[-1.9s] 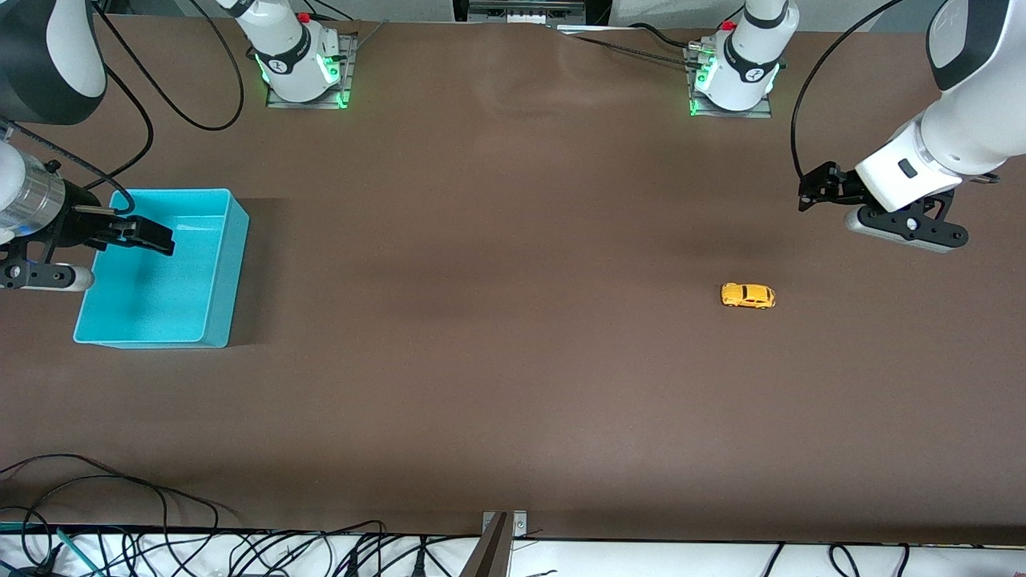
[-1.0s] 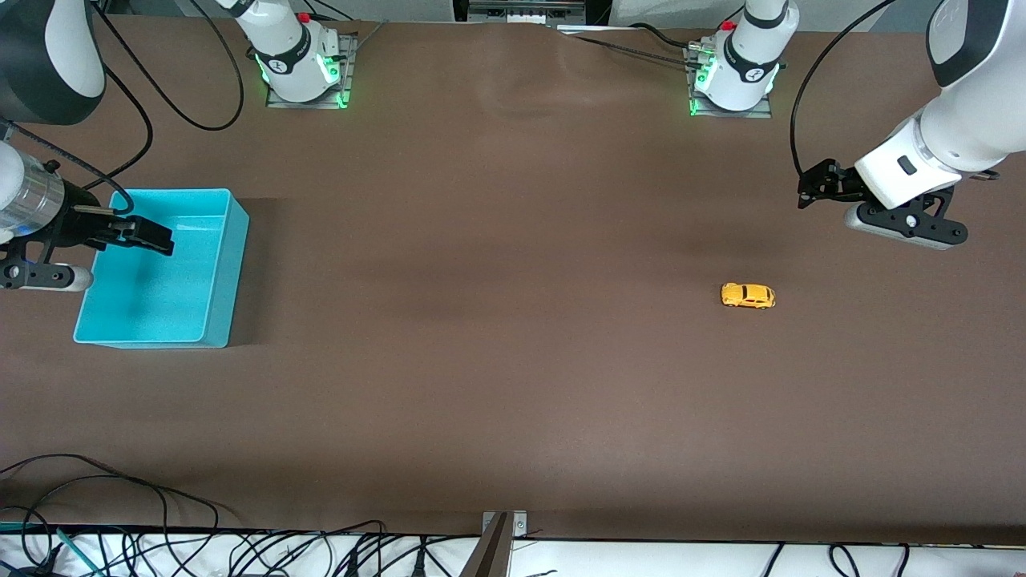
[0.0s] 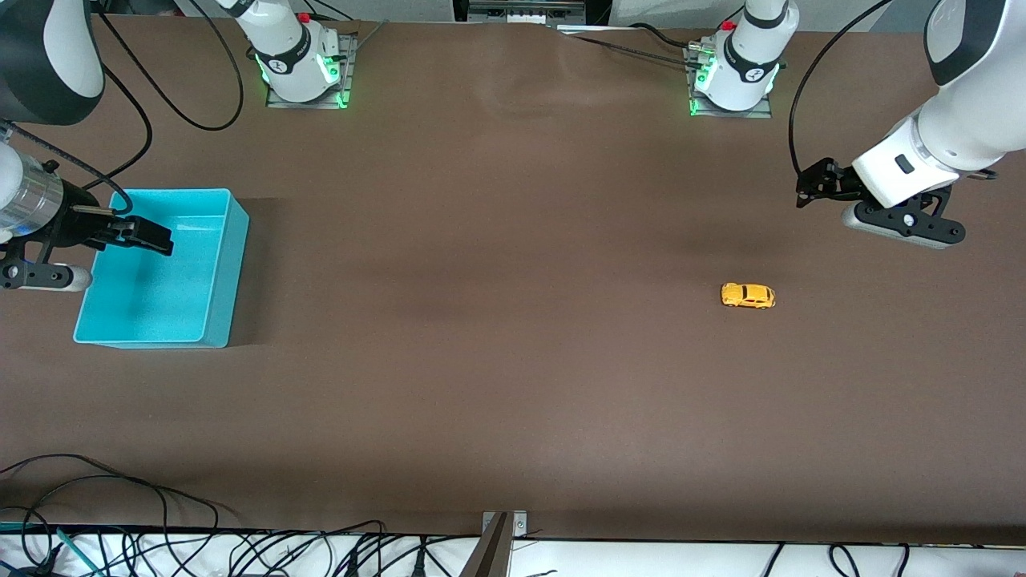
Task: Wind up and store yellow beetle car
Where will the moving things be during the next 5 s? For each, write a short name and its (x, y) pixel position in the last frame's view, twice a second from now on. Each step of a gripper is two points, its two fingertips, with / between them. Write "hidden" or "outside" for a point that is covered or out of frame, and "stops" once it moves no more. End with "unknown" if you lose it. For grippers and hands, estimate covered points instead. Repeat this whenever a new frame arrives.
robot's left gripper: (802, 201)/(859, 216) (801, 201)/(858, 216) (799, 201)/(856, 215) (800, 202)/(858, 214) (806, 205)/(863, 215) (805, 204)/(862, 216) (804, 204)/(860, 218) (795, 208)/(845, 236) (792, 242)/(825, 282) (764, 264)/(787, 303) (749, 276)/(761, 315)

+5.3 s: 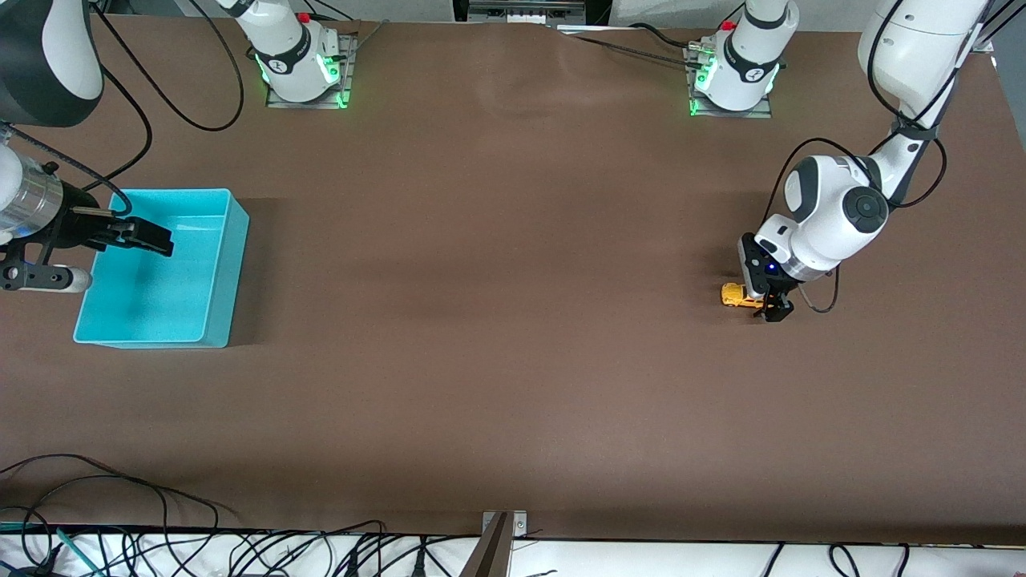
yellow beetle toy car: (747, 295) (747, 295) (749, 295) (783, 297) (823, 297) (835, 298) (825, 297) (816, 297) (667, 291) (491, 285) (328, 284)
robot's left gripper: (749, 277)/(758, 315) (747, 285)/(751, 309) (748, 289)/(751, 307) (787, 290)/(790, 308) (825, 291)/(829, 309) (836, 292)/(841, 310) (836, 292)/(841, 310) (833, 285)/(839, 312) (843, 279)/(848, 319) (846, 278)/(849, 322) (829, 270)/(836, 317)

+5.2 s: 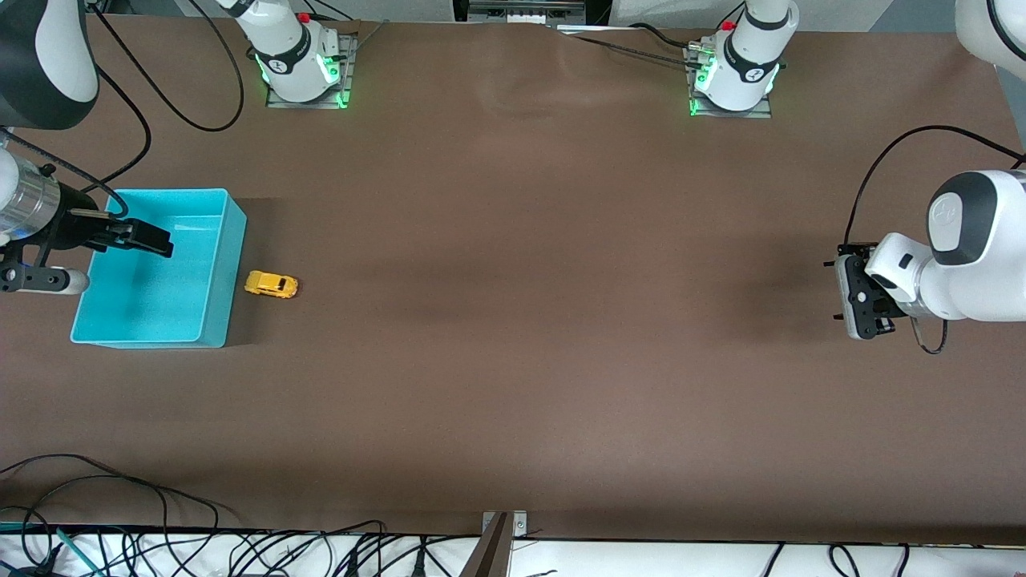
yellow beetle toy car: (271, 284) (272, 284) (273, 285) (274, 285) (274, 285) (274, 285) (266, 285) (253, 283) (238, 282) (178, 268) (168, 262)
robot's left gripper: (829, 265)/(838, 313) (817, 255)/(843, 300) (802, 244)/(852, 276) (823, 222)/(886, 237) (841, 199)/(906, 205) (830, 200)/(893, 205) (825, 206)/(887, 211) stops
robot's right gripper: (108, 246)/(167, 250) (123, 247)/(182, 248) (177, 279)/(225, 254) (234, 301)/(257, 259) (266, 291)/(276, 250) (259, 294)/(264, 255) (270, 299)/(274, 262) (271, 294)/(273, 275) (232, 293)/(236, 272) (152, 276)/(163, 254) (172, 270)/(182, 252)

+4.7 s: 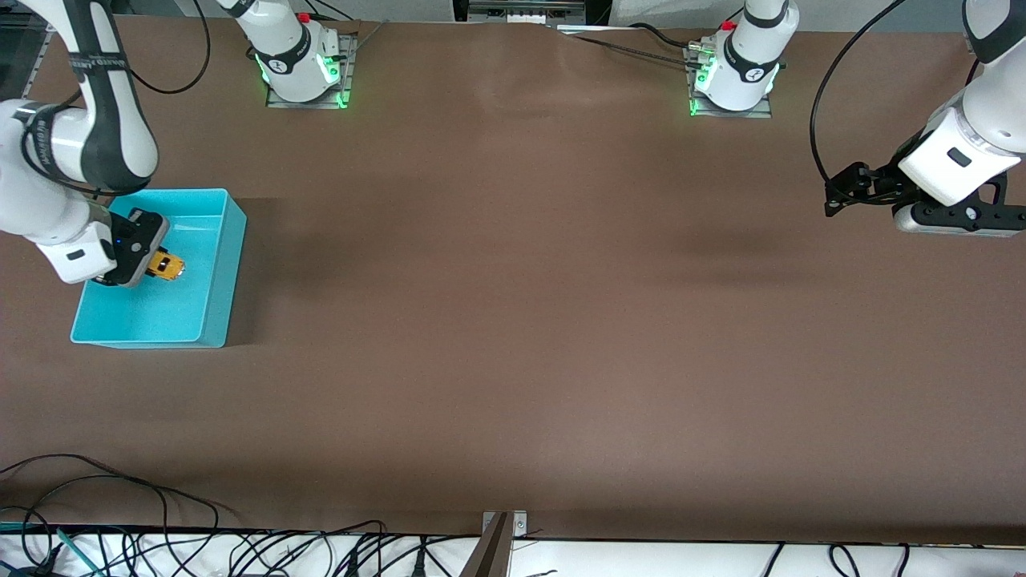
robot's right gripper: (152, 273)/(163, 252) (169, 269)/(179, 251) (170, 267)/(180, 249) (174, 266)/(184, 249) (165, 280)/(184, 248) (123, 279)/(157, 245) (92, 257)/(145, 236) (100, 229)/(160, 222) (94, 219)/(155, 214) (101, 209)/(162, 208) (100, 207)/(162, 206)

